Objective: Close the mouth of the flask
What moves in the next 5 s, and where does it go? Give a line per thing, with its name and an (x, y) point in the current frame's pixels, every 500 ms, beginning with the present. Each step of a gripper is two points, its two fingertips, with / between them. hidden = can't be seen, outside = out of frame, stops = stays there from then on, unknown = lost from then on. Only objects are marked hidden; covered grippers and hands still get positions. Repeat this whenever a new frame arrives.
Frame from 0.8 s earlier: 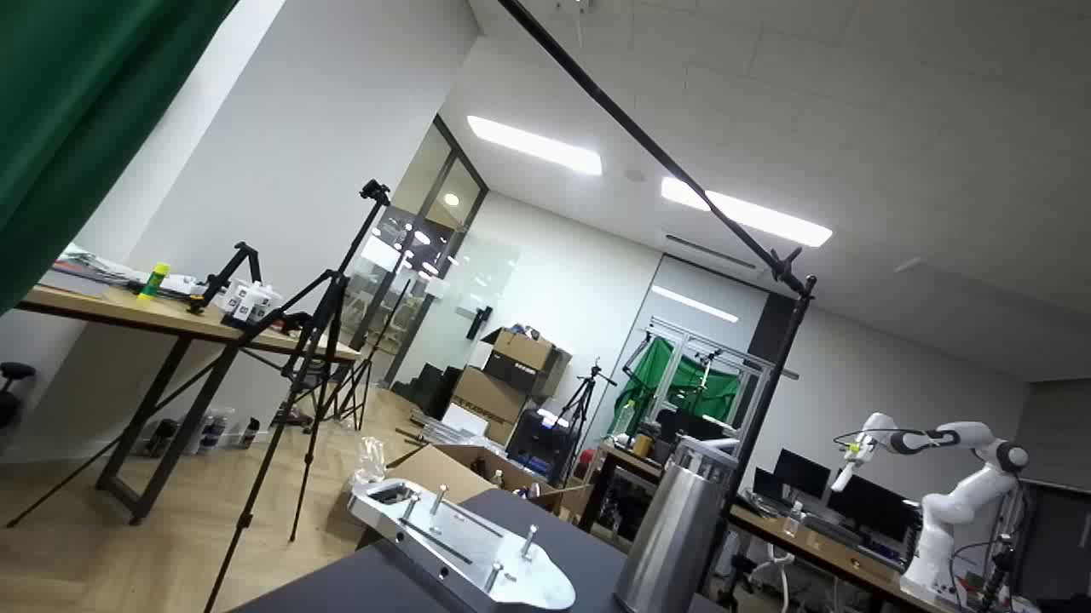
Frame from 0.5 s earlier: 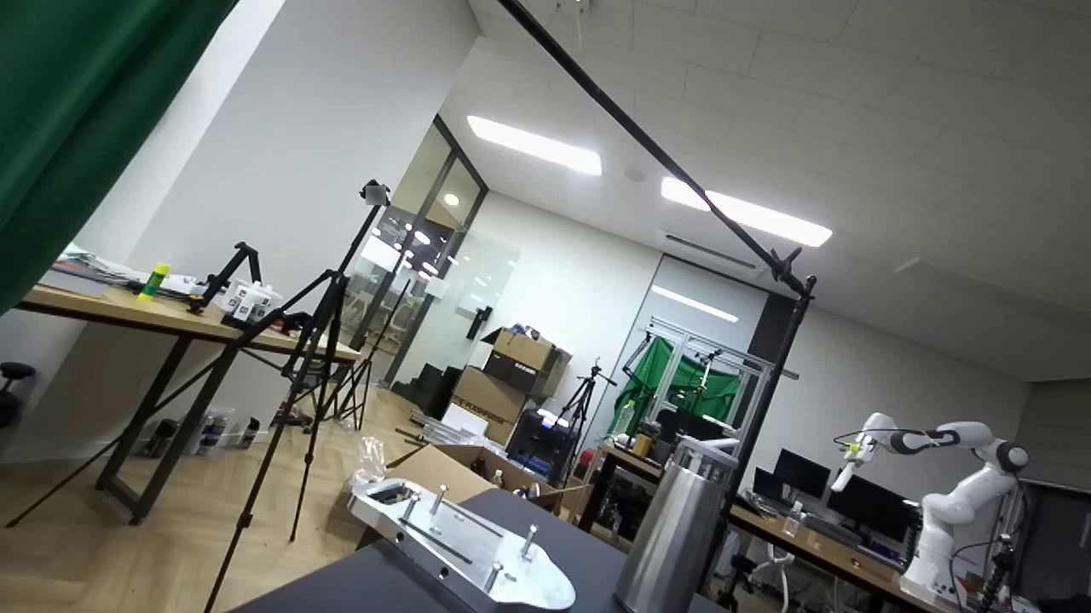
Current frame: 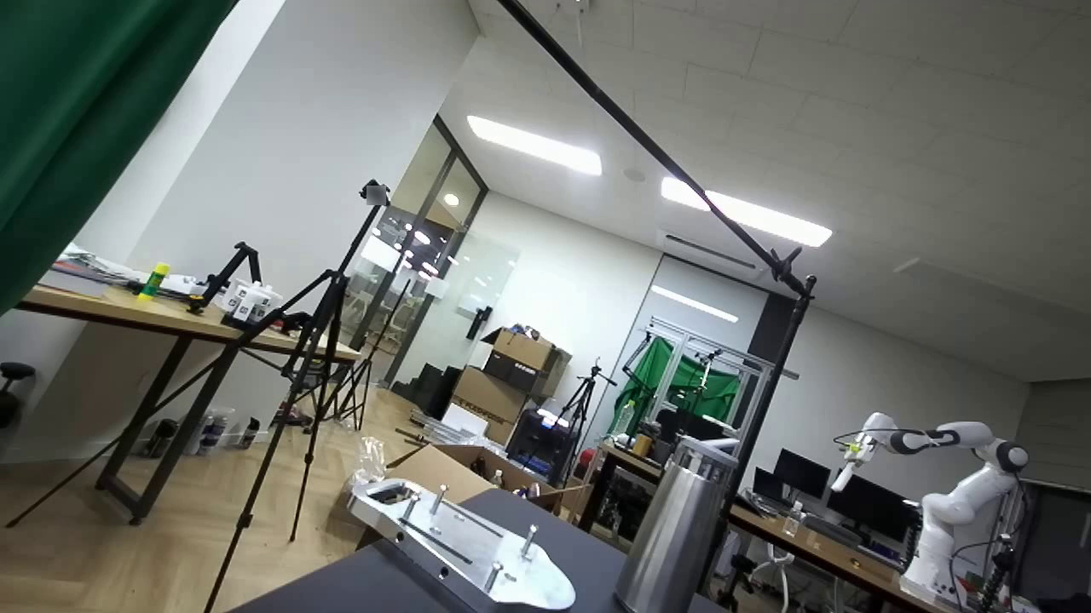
black robot gripper: outside outside outside (910, 387)/(992, 417) (894, 380)/(969, 406) (876, 373)/(944, 394) (808, 370)/(846, 380) (743, 396)/(753, 400) (731, 407)/(725, 400) (735, 429)/(730, 422) (734, 445)/(731, 438)

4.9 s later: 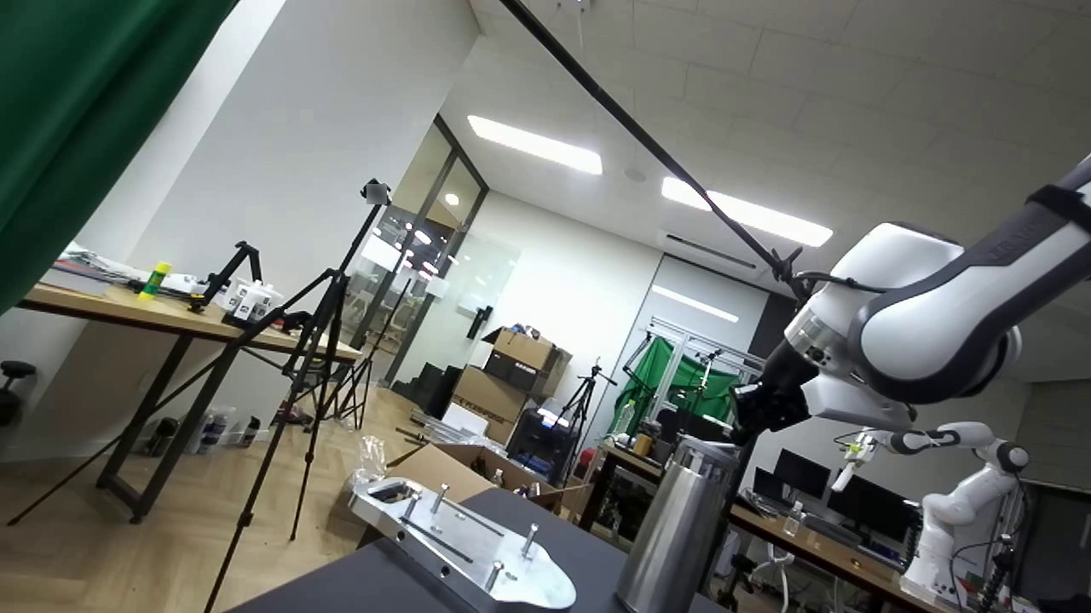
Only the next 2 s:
black robot gripper: (735, 444)/(731, 438) (732, 449)/(729, 442) (732, 450)/(730, 443) (774, 431)/(803, 434) (817, 417)/(881, 429)

